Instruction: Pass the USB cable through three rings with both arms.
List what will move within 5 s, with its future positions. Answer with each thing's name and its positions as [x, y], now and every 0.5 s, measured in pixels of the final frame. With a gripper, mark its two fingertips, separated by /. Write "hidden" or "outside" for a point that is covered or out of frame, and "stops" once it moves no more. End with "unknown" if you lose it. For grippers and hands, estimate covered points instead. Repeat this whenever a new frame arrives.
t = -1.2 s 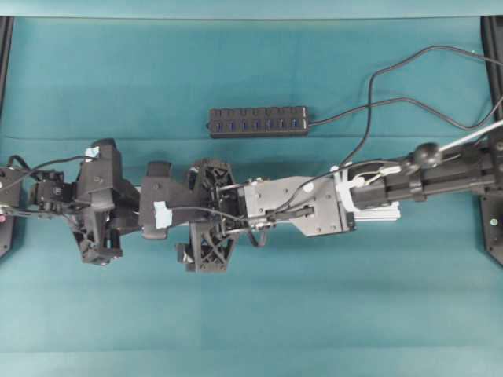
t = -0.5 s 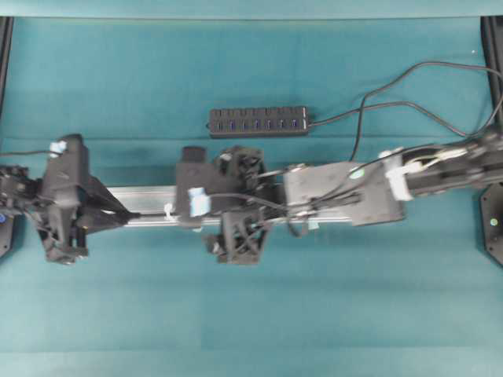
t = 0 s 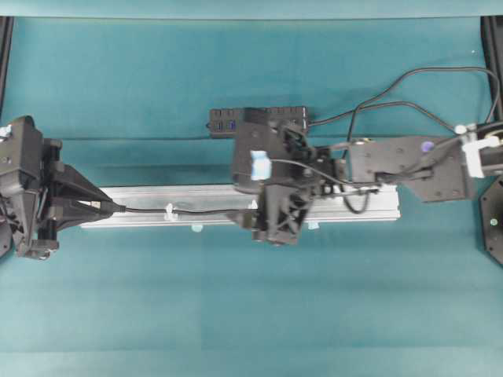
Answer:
robot's left gripper: [110, 201]/[110, 214] [110, 200]/[110, 214] [111, 197]/[110, 211] [112, 196]/[112, 210] [116, 194]/[115, 208] stops
robot's right gripper: [226, 218]/[233, 164] [261, 217]/[267, 162] [279, 230]/[279, 180] [282, 229]/[282, 182] [305, 218]/[305, 170] [330, 216]/[328, 168] [332, 216]/[330, 168] [332, 216]/[330, 168] [332, 215]/[330, 168] [334, 220]/[332, 172] [341, 219]/[338, 170]

